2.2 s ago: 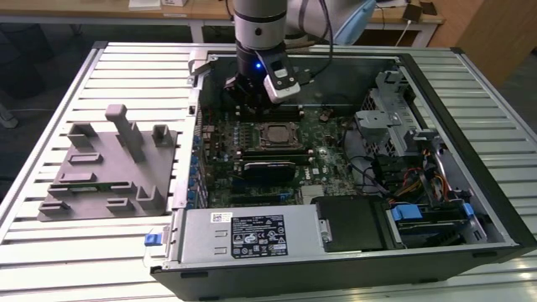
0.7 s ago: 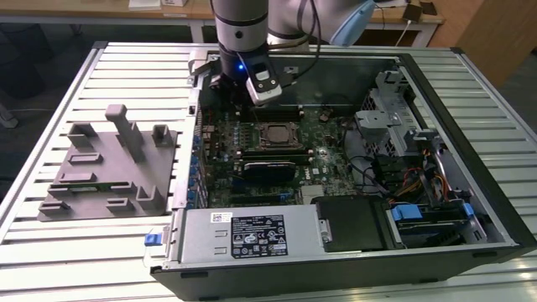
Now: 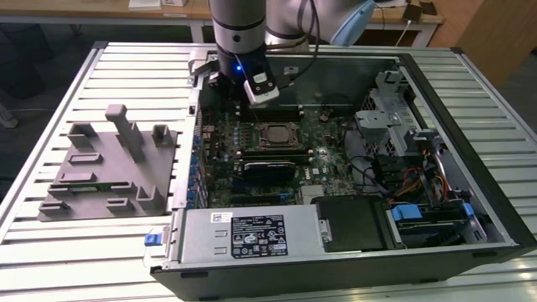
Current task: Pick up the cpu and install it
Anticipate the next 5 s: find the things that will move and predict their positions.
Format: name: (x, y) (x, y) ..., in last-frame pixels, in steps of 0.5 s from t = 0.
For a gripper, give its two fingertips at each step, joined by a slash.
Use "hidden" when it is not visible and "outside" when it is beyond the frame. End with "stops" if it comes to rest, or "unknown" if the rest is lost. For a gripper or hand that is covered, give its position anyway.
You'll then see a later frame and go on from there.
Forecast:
metal CPU socket lever: (253, 113) (253, 113) (254, 113) (257, 113) (259, 112) (262, 112) (274, 117) stops
gripper: (246, 114)/(245, 114) (245, 110)/(244, 110) (244, 109)/(244, 109) (246, 109)/(245, 109) (252, 109)/(252, 109) (259, 109)/(259, 109) (264, 109)/(264, 109) (265, 109)/(265, 109) (267, 110)/(266, 110) stops

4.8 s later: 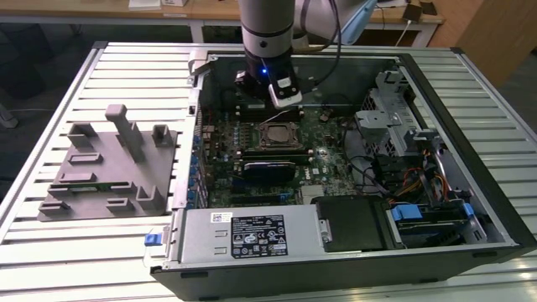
gripper: (270, 112)/(269, 112) (270, 113)/(270, 113) (271, 113)/(271, 113) (272, 115)/(272, 115) (274, 116)/(273, 115) (275, 116)/(275, 116) stops

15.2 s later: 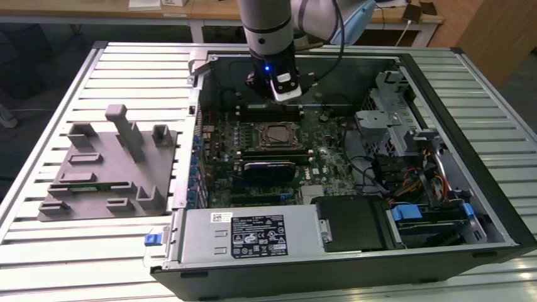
gripper: (281, 113)/(281, 113) (279, 116)/(279, 116) (278, 120)/(278, 119) (277, 124)/(277, 124) (274, 127)/(274, 127) (272, 128)/(272, 128) (272, 128)/(272, 128) (276, 129)/(275, 129) stops

